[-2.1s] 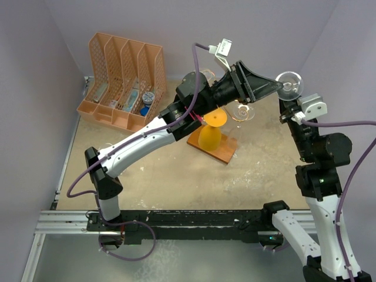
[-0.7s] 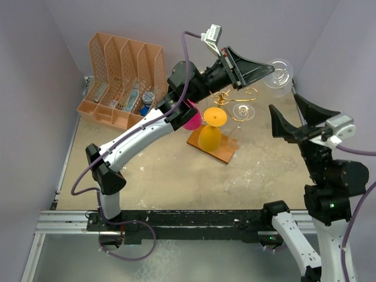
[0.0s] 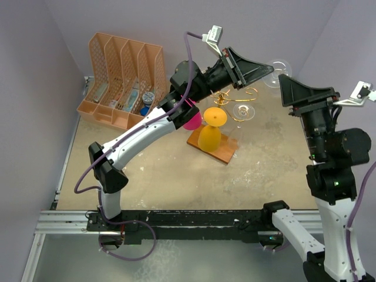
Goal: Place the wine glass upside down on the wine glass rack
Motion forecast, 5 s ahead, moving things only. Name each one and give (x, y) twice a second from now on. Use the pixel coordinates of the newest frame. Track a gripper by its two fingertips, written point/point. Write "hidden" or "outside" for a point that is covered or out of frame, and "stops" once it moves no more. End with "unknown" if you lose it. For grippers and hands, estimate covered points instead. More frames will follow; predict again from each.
clear wine glass: (278, 77) (278, 74) (275, 68) (247, 82) (238, 91) (240, 94) (243, 97) (247, 98) (251, 97) (248, 95) (247, 95)
robot's left gripper: (272, 67)/(272, 67) (272, 68)/(272, 67) (232, 70)/(239, 68) (174, 93)/(184, 93) (158, 113)/(169, 112) (157, 117)/(168, 116) (155, 116)/(166, 116) (155, 117)/(166, 116) stops
robot's right gripper: (282, 73)/(288, 77) (284, 70)/(284, 70) (281, 56)/(281, 56) (253, 69)/(253, 69) (244, 79)/(244, 79) (244, 86)/(244, 86) (250, 89)/(250, 89) (262, 89)/(262, 89) (261, 86)/(261, 86) (257, 83)/(257, 83) (253, 83)/(255, 85)

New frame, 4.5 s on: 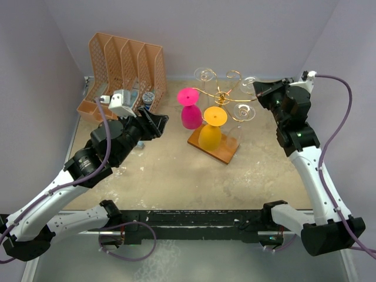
clear wine glass: (115, 161) (115, 161) (115, 161) (115, 161) (115, 161) (115, 161) (115, 159) (115, 141) (118, 118) (121, 104) (122, 101)
robot's left gripper: (155, 117)/(166, 116) (152, 118)/(164, 117) (147, 120)/(159, 119) (139, 122)/(157, 120) (118, 126)/(127, 123) (105, 142)/(114, 138) (113, 146)/(114, 145) (115, 131)/(116, 130) (115, 116)/(116, 116) (109, 107)/(109, 106) (103, 109)/(103, 109)
robot's right gripper: (256, 83)/(256, 83) (253, 83)/(255, 85) (253, 80)/(261, 87) (259, 77)/(269, 84) (278, 82)/(289, 87) (269, 99)/(281, 100) (263, 102)/(274, 102) (250, 104)/(259, 102) (239, 109)/(244, 103) (197, 105)/(199, 100) (161, 110)/(162, 108)

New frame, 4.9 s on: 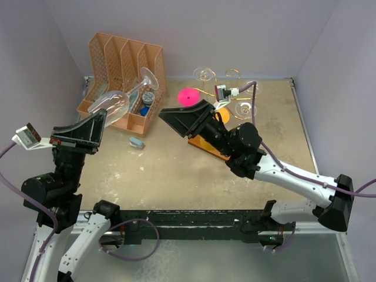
clear wine glass: (122, 100) (127, 103) (129, 103) (131, 104) (133, 105) (135, 108) (150, 113) (158, 121) (156, 126) (153, 130) (151, 130)
robot's left gripper: (104, 108)/(104, 108) (108, 112)/(109, 113) (110, 113)/(110, 113) (111, 115)/(112, 115) (115, 116)/(115, 117) (110, 114)/(112, 116) (99, 121)/(106, 120) (126, 114)/(132, 113) (140, 117)/(143, 112) (143, 120)/(145, 118) (145, 120)/(145, 120)
robot's right gripper: (160, 112)/(162, 109) (150, 96)/(150, 98) (142, 94)/(141, 97) (137, 92)/(137, 95) (138, 89)/(138, 90) (141, 91)/(141, 91) (159, 98)/(159, 98) (155, 116)/(156, 116) (151, 124)/(151, 124) (149, 128)/(149, 128) (144, 128)/(144, 128)

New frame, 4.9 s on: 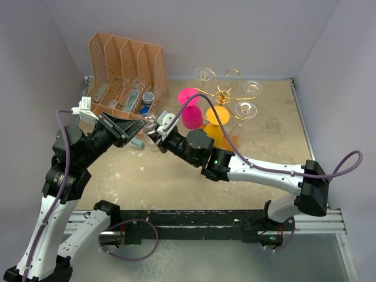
clear wine glass: (152, 132) (150, 125) (149, 119) (150, 115) (149, 110) (147, 96) (150, 68) (187, 49) (212, 47) (220, 57) (221, 66)
robot's left gripper: (145, 122)/(145, 121) (145, 117)/(145, 117) (144, 111)/(144, 110) (142, 106)/(142, 105) (143, 104)/(143, 104) (136, 105)/(137, 102) (111, 110)/(116, 105) (113, 122)/(119, 117) (117, 128)/(123, 122) stops
robot's right gripper: (145, 129)/(145, 129) (143, 134)/(152, 123) (163, 122)/(173, 113) (158, 106)/(167, 104) (151, 109)/(154, 108) (144, 107)/(144, 107) (149, 75)/(149, 75) (190, 38)/(190, 38) (213, 44)/(213, 44) (222, 49)/(222, 49) (223, 60)/(223, 60)

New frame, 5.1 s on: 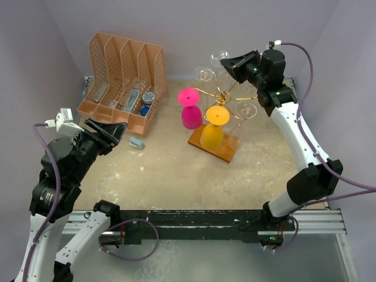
clear wine glass: (221, 68) (220, 74) (223, 79) (230, 81) (233, 77) (232, 74) (229, 74) (227, 76) (228, 79) stops
robot's left gripper: (118, 129)/(126, 123) (118, 129)/(126, 123) (119, 128)/(126, 123) (119, 128)/(126, 122) (119, 128)/(126, 122) (119, 128)/(126, 122) (118, 128)/(126, 122) (117, 129)/(124, 123) (117, 129)/(124, 123) (119, 130)/(127, 124) (124, 131)/(133, 124)
robot's right gripper: (223, 61)/(223, 61) (223, 68)/(223, 68) (226, 72)/(226, 72) (233, 74)/(233, 74) (239, 70)/(239, 70) (237, 67)/(237, 67) (230, 65)/(230, 65) (228, 68)/(229, 68) (228, 69)/(229, 70) (228, 66)/(232, 73) (227, 62)/(231, 70)

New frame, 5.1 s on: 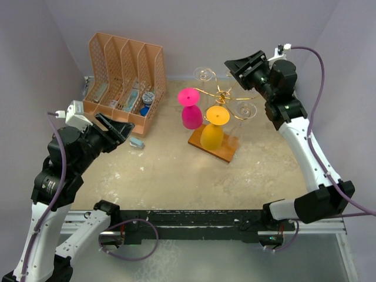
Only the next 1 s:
robot's left gripper: (123, 131)/(133, 124) (111, 128)/(125, 124) (94, 128)/(111, 124)
robot's right gripper: (227, 62)/(232, 70) (271, 77)/(281, 81) (298, 120)/(312, 127)

